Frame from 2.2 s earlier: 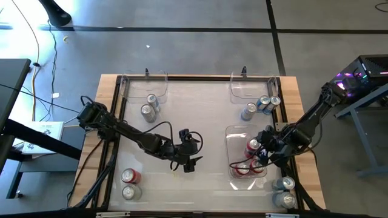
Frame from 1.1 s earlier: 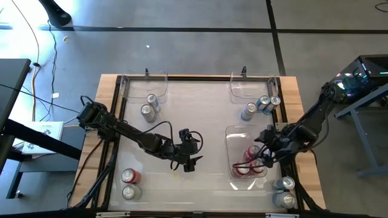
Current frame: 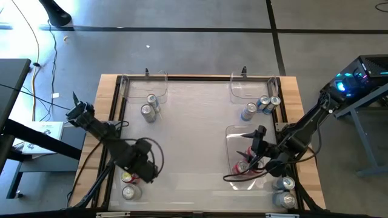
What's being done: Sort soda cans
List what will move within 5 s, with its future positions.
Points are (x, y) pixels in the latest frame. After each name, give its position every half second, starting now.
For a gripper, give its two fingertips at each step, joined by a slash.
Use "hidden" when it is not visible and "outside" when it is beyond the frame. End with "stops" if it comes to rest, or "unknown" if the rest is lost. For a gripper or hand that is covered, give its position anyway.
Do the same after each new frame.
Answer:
red soda can: (132, 176) (132, 176) hidden hidden hidden (185, 162) (204, 161) hidden hidden hidden hidden
robot's left gripper: (133, 158)/(145, 166) (118, 176)/(132, 181) (123, 173)/(136, 179) (123, 173)/(135, 180) (140, 165)/(150, 170) (177, 153)/(184, 160) (200, 145)/(206, 156) (206, 145)/(212, 157) (208, 146)/(214, 159) (197, 149)/(201, 164) (191, 149)/(195, 162)
robot's right gripper: (237, 151)/(241, 136) (237, 152)/(240, 137) (238, 154)/(241, 138) (238, 154)/(241, 139) (239, 157)/(242, 142) (240, 158)/(242, 142) (240, 159)/(242, 144) (240, 161)/(241, 146) (240, 161)/(241, 145) (225, 163)/(227, 147) (214, 160)/(216, 146)

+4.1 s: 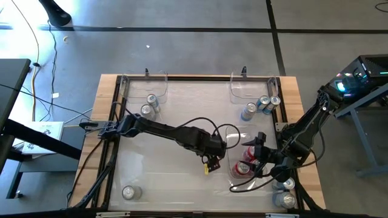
red soda can: hidden hidden hidden (218, 154) (218, 153) (228, 148) (240, 146) (240, 152) stops
robot's left gripper: (209, 146)/(214, 160) (197, 151)/(200, 165) (188, 147)/(192, 160) (194, 152)/(198, 164) (200, 152)/(203, 166) (194, 147)/(199, 160) (194, 146)/(200, 159) (196, 144)/(202, 157) stops
robot's right gripper: (239, 160)/(241, 145) (222, 161)/(224, 146) (212, 160)/(215, 146) (212, 159)/(216, 145) (214, 160)/(215, 148) (230, 152)/(229, 139) (241, 150)/(240, 139) (240, 157)/(238, 145) (240, 158)/(238, 145) (241, 151)/(240, 136) (249, 125)/(255, 111)

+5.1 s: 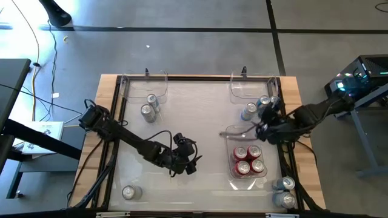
robot's left gripper: (196, 142)/(202, 155) (198, 139)/(204, 151) (204, 129)/(210, 142) (182, 102)/(192, 113) (182, 104)/(192, 113) (191, 121)/(200, 131) stops
robot's right gripper: (252, 121)/(259, 109) (248, 123)/(256, 116) (235, 105)/(244, 96) (228, 111)/(235, 101) (252, 99)/(262, 91) (260, 103)/(268, 92) (260, 106)/(265, 96) (259, 105)/(264, 97) (259, 104)/(265, 95) (258, 102)/(266, 93) (260, 108)/(266, 100)

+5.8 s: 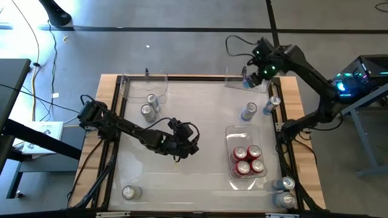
slim blue and silver can: (250, 81) (249, 84) (247, 87) (246, 86) (246, 82) (244, 79) (235, 77) (231, 81) stops
clear plastic bin: (248, 80) (247, 84) (246, 88) stops
robot's left gripper: (191, 123)/(199, 134) (191, 124)/(200, 134) (191, 125)/(200, 135) (200, 120)/(206, 132) (213, 98)/(219, 105) (227, 100)/(231, 107) (212, 106)/(218, 114) (210, 115)/(216, 124) (210, 115)/(216, 124) (210, 115)/(216, 124) (210, 119)/(216, 128)
robot's right gripper: (254, 81)/(261, 77) (251, 85)/(258, 80) (248, 89)/(254, 85) (247, 85)/(253, 80) (249, 82)/(256, 77) (247, 79)/(253, 74) (236, 79)/(242, 75) (231, 82)/(237, 79) (230, 82)/(237, 78) (227, 81)/(235, 76) (241, 76)/(249, 69)

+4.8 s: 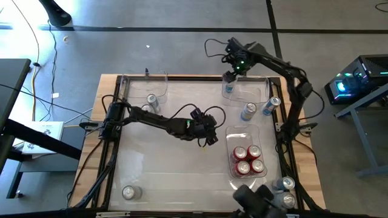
slim blue and silver can: (272, 105) (272, 105) (272, 105) (272, 105) (272, 107) (267, 94) (250, 83) (235, 87) (231, 90) stops
robot's left gripper: (210, 117)/(216, 127) (210, 120)/(216, 129) (206, 122)/(212, 131) (207, 122)/(213, 131) (207, 122)/(213, 131) (208, 122)/(214, 131) (209, 122)/(215, 131) (209, 123)/(214, 132) (209, 123)/(214, 132) (209, 123)/(214, 132) (208, 125)/(214, 135)
robot's right gripper: (231, 79)/(239, 73) (256, 84)/(266, 77) (270, 99)/(280, 93) (271, 106)/(280, 100) (269, 108)/(277, 103) (271, 98)/(279, 94) (252, 82)/(260, 79) (234, 88)/(241, 85) (230, 90)/(238, 86) (230, 90)/(239, 85) (238, 85)/(247, 78)

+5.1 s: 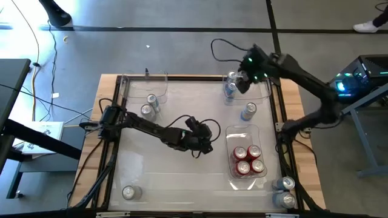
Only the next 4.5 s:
slim silver can: (154, 103) (154, 103) hidden (154, 103) (155, 103) (157, 103) (175, 109) (201, 122) (207, 125) (207, 127)
robot's left gripper: (206, 125)/(211, 134) (169, 107)/(177, 115) (146, 93)/(157, 101) (146, 93)/(157, 100) (147, 100)/(158, 106) (152, 98)/(162, 104) (165, 101)/(171, 106) (199, 116)/(202, 123) (207, 120)/(210, 128) (207, 120)/(210, 130)
robot's right gripper: (237, 85)/(246, 77) (224, 124)/(226, 114) (227, 143)/(226, 130) (230, 151)/(229, 137) (232, 152)/(232, 138) (232, 152)/(232, 138) (232, 151)/(232, 137) (229, 144)/(230, 131) stops

